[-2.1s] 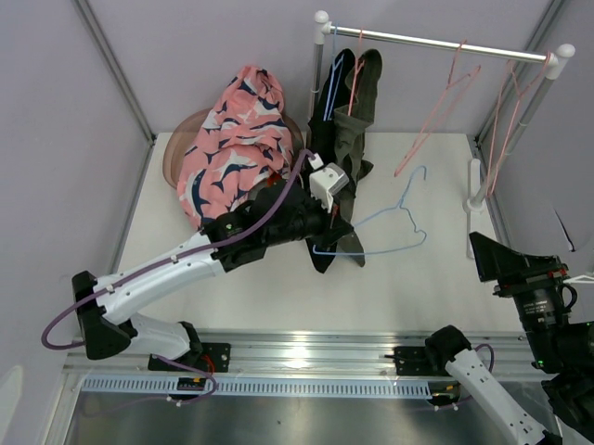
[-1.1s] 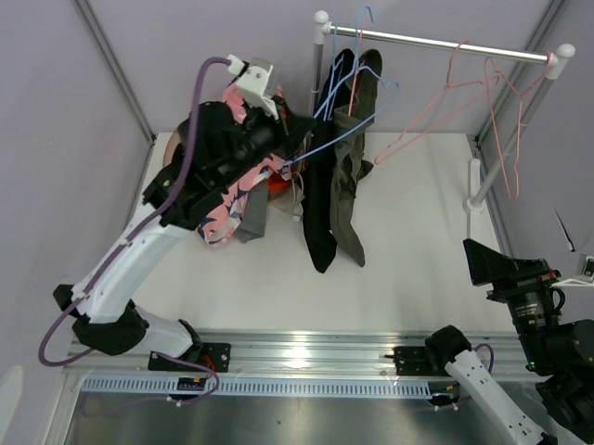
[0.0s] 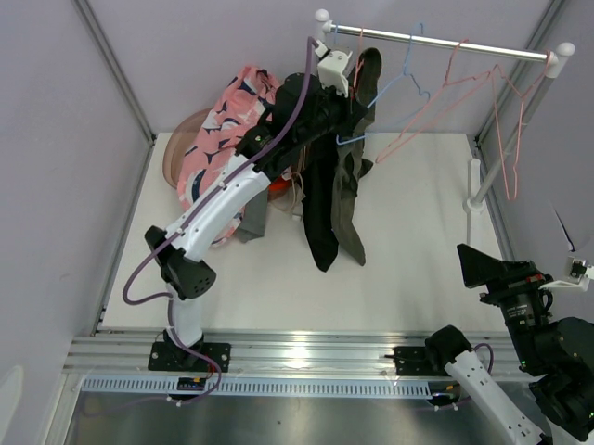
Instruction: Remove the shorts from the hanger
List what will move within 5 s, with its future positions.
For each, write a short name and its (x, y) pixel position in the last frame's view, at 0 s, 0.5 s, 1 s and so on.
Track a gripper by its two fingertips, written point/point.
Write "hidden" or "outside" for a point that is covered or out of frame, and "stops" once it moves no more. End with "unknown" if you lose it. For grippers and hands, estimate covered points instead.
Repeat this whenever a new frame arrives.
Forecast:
blue wire hanger: (390, 100) (382, 107) (393, 96) (386, 103) (388, 107) (399, 106) (392, 104) (413, 104) (404, 106) (409, 108) (411, 108)
olive green shorts: (354, 156) (354, 156) (354, 156) (354, 156) (354, 156) (353, 156) (352, 154) (360, 147) (375, 145) (376, 158) (374, 167)
pink wire hanger: (356, 78) (356, 78) (356, 78) (356, 78) (356, 78) (356, 78) (354, 76) (365, 73) (387, 73) (383, 83) (387, 95)
pink wire hanger: (438, 107) (438, 109) (440, 112) (443, 113) (441, 111) (438, 112) (439, 110) (444, 113) (445, 111) (449, 111) (450, 111)
robot's left gripper: (365, 109)/(365, 109) (344, 106)/(364, 115) (311, 108)/(338, 117) (262, 173)/(289, 183) (258, 193)/(284, 204) (258, 195)/(284, 206) (260, 200)/(285, 211) (277, 200)/(299, 215) (335, 202)/(352, 224) (375, 217)/(381, 225) (371, 212)/(371, 212)
robot's right gripper: (461, 242)/(479, 253) (454, 242)/(474, 254) (430, 206)/(454, 216) (345, 88)/(378, 96) (341, 71)/(369, 80) (339, 78)/(358, 85) (349, 84)/(349, 84) (361, 81)/(361, 81) (383, 84)/(383, 84) (378, 93)/(378, 93) (392, 90)/(392, 90)

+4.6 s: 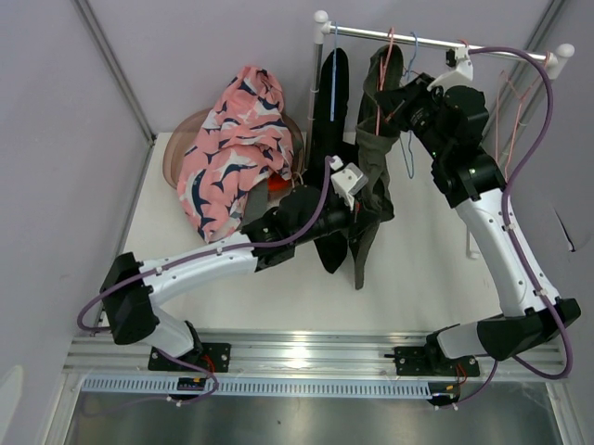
olive green shorts: (376, 159) (373, 169) (365, 194) (354, 230) (345, 235) (285, 236) (225, 191) (226, 139) (228, 153) stops
pink wire hanger: (383, 83) (388, 98) (386, 139) (403, 230) (428, 266) (407, 286) (382, 308) stops
black shorts: (330, 162) (330, 162) (329, 162) (326, 155) (323, 150) (319, 154) (317, 160) stops
pink wire hanger: (449, 111) (450, 111) (450, 112) (444, 113) (439, 112) stops
robot's left gripper: (380, 215)/(380, 215) (367, 222)/(367, 222) (338, 275)/(338, 275) (345, 255)/(345, 255) (309, 264)/(309, 264) (261, 222)/(261, 222) (225, 66)/(225, 66) (206, 29)/(206, 29) (223, 124)/(254, 119) (269, 220)/(293, 238) (311, 291)/(331, 314)
robot's right gripper: (379, 94)/(379, 94) (395, 89)/(395, 89) (398, 81)/(398, 81) (418, 65)/(418, 65) (369, 165)/(396, 174) (407, 233)/(436, 245) (398, 232)/(425, 245) (390, 240)/(417, 252) (382, 252)/(410, 264) (383, 239)/(410, 252) (390, 215)/(418, 229)

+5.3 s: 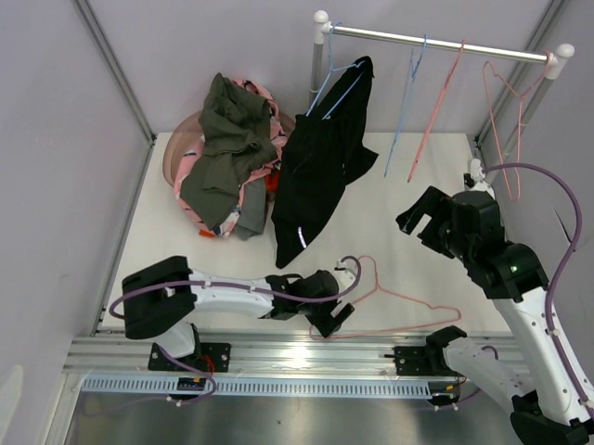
pink wire hanger: (382, 309) (388, 312) (394, 316) (393, 320) (367, 293) (340, 246) (325, 224) (318, 213) (320, 221) (325, 223) (327, 229)
robot's left gripper: (320, 303)/(339, 327) (335, 310)/(350, 330) (345, 319)/(350, 326) (351, 322)/(351, 322) (325, 303)/(325, 303) (298, 242)/(298, 242) (278, 230)/(278, 230) (268, 224)/(268, 224) (267, 231)/(267, 231) (259, 230)/(259, 230) (259, 229)/(259, 229)
robot's right gripper: (399, 218)/(427, 233) (402, 223)/(430, 238) (404, 225)/(431, 241) (406, 225)/(433, 241) (408, 180)/(437, 192) (363, 188)/(391, 193) (343, 221)/(364, 223) (337, 215)/(354, 214) (351, 204)/(361, 193) (354, 213)/(358, 199) (360, 227)/(360, 226)

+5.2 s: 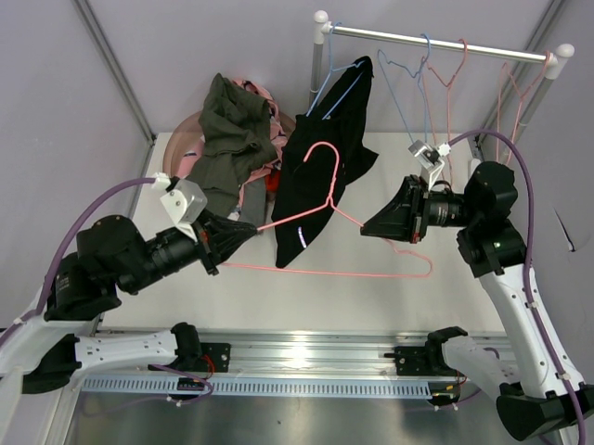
blue wire hanger: (410, 105) (410, 107) (414, 106) (419, 89) (426, 71) (438, 88) (452, 111) (454, 108) (456, 104) (448, 109) (447, 109)
pink wire hanger: (328, 232) (387, 152) (437, 127) (460, 116) (460, 103) (456, 104) (459, 125) (456, 118) (452, 110) (445, 112) (444, 112)
pink wire hanger: (444, 112) (444, 112) (446, 112) (447, 102) (452, 94) (463, 110) (463, 114) (460, 111) (456, 109) (451, 112) (450, 112)
robot's left gripper: (258, 227)/(259, 228) (231, 206)/(265, 231) (216, 213)/(251, 235) (233, 221)/(265, 246) (243, 221)/(274, 247) (249, 223)/(280, 249) (252, 225)/(282, 252) (253, 223)/(283, 249) (265, 132)/(303, 151) (301, 83)/(332, 99) (264, 103)/(298, 114)
robot's right gripper: (361, 229)/(361, 229) (402, 147)/(402, 147) (479, 127)/(479, 127) (494, 117)/(494, 117) (471, 100)/(471, 100) (463, 102)/(463, 102) (458, 119)/(488, 126) (454, 123)/(498, 134) (448, 151)/(489, 155) (415, 196)/(448, 197) (359, 135)/(386, 137)

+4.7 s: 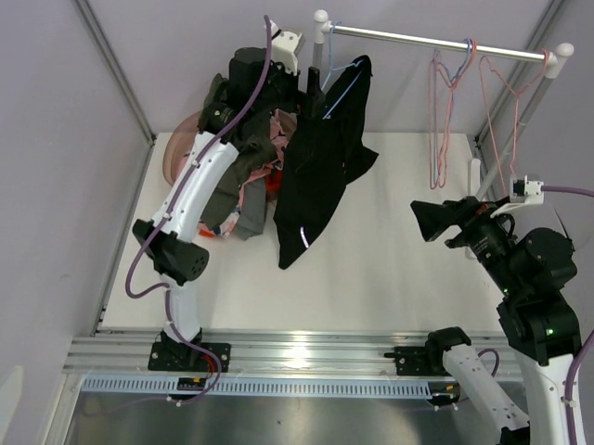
blue wire hanger: (445, 111) (448, 107) (450, 107) (447, 110) (464, 114) (472, 118) (466, 115) (464, 118) (460, 118) (458, 119) (449, 119)
pink wire hanger: (442, 115) (446, 110) (448, 111) (443, 114) (461, 117) (470, 122) (464, 120) (462, 122) (458, 121) (455, 122) (446, 122)
black shorts: (321, 160) (321, 160) (321, 160) (332, 143) (345, 133) (351, 144) (352, 155) (358, 178) (358, 183) (307, 216) (232, 175)
blue wire hanger: (333, 83) (333, 83) (333, 83) (340, 71) (353, 62) (358, 70) (357, 84) (356, 115) (356, 129) (342, 196) (348, 190)
pink wire hanger: (448, 114) (451, 110) (452, 111) (450, 113) (468, 117) (476, 122) (471, 120) (468, 122) (465, 121) (463, 122) (453, 122)
white and silver clothes rack: (422, 121) (422, 121) (422, 121) (420, 122) (429, 124) (430, 127) (422, 131) stops
robot's left gripper: (293, 84)/(325, 97) (233, 116)/(270, 127) (235, 164)/(268, 174) (243, 164)/(274, 175) (302, 183)/(327, 203) (300, 172)/(328, 188) (325, 191)/(325, 191) (336, 242)/(336, 242) (331, 218)/(331, 218) (317, 181)/(317, 181) (203, 68)/(203, 68)
robot's right gripper: (413, 200)/(443, 200) (327, 108)/(354, 112) (293, 81)/(317, 86) (307, 96)/(307, 96) (325, 76)/(325, 76) (330, 81)/(330, 81) (329, 97)/(329, 97) (337, 102)/(337, 102) (336, 113)/(336, 113) (317, 185)/(317, 185) (325, 178)/(325, 178)

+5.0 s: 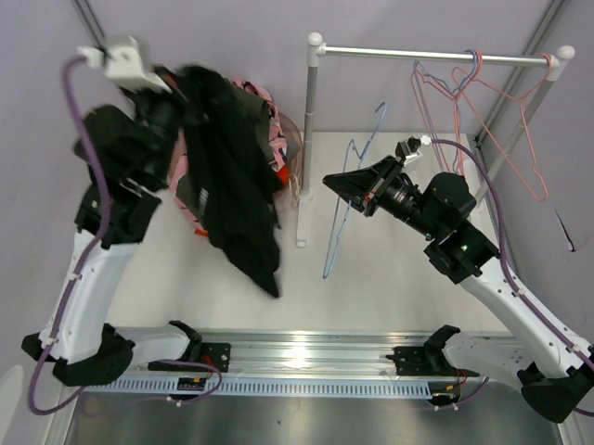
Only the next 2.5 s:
blue wire hanger: (449, 119) (449, 118) (452, 117) (458, 118) (465, 114) (466, 117)
pink wire hanger: (445, 122) (446, 122) (449, 121) (456, 121) (464, 119) (465, 120)
black shorts: (232, 176) (223, 140) (215, 141) (214, 145) stops
blue wire hanger: (348, 190) (349, 192) (337, 162) (335, 102) (343, 99) (353, 116)
pink wire hanger: (453, 122) (453, 122) (456, 121) (462, 121) (468, 119) (470, 120)
robot's left gripper: (202, 68)/(202, 68) (222, 30)/(222, 30) (258, 108)/(284, 105) (234, 124)/(263, 120) (248, 139)/(276, 138) (246, 138)/(275, 138)
robot's right gripper: (325, 178)/(325, 178) (328, 190)/(328, 190) (315, 155)/(315, 155) (313, 90)/(313, 90) (323, 94)/(323, 94) (331, 93)/(334, 118)

